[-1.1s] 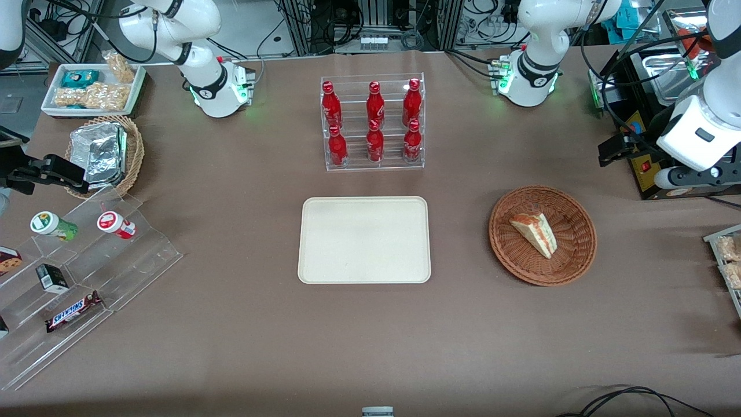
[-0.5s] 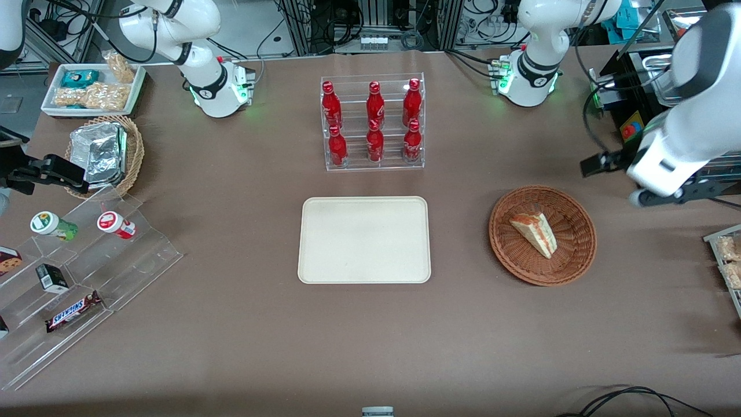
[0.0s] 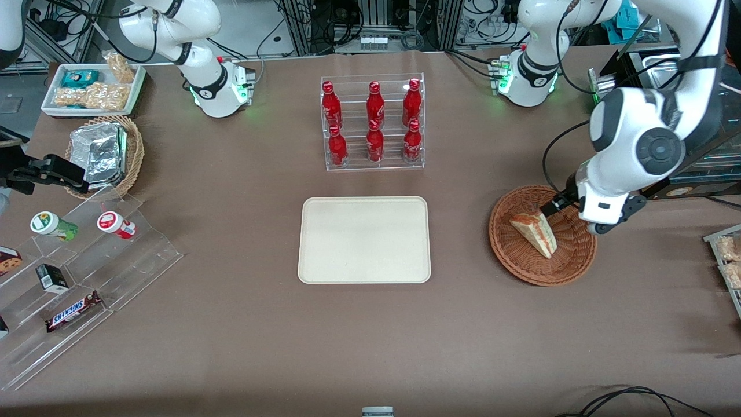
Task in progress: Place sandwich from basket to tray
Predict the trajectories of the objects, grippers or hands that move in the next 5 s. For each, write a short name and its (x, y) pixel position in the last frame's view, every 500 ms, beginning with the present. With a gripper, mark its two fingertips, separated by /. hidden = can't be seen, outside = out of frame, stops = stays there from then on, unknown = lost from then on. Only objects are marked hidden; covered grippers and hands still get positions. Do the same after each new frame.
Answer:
triangular sandwich: (535, 233) (535, 234) (535, 235) (535, 235) (535, 236) (535, 239) (476, 239) (418, 240) (369, 241) stops
gripper: (547, 208)/(575, 189) (532, 220)/(554, 199) (531, 233)/(552, 211) (534, 239)/(552, 215) (524, 244)/(541, 222) (534, 235)/(539, 230) (492, 232)/(497, 230) (390, 232)/(395, 231) (363, 228)/(373, 228) (379, 243)/(412, 238) (512, 203)/(555, 196)

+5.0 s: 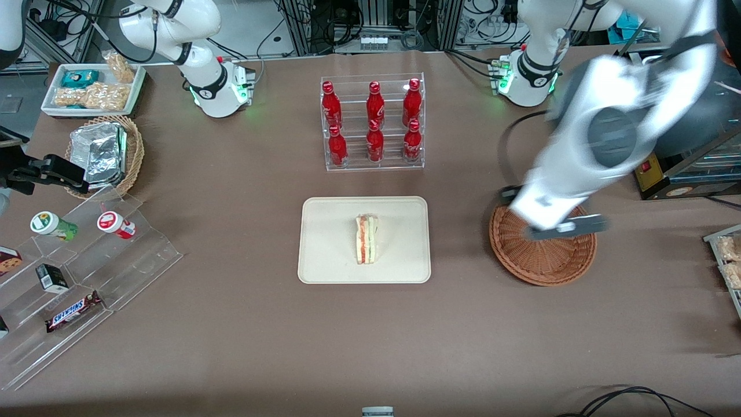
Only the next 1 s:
gripper: (509, 204)/(551, 197) (601, 161)/(650, 151) (593, 148)/(641, 143)

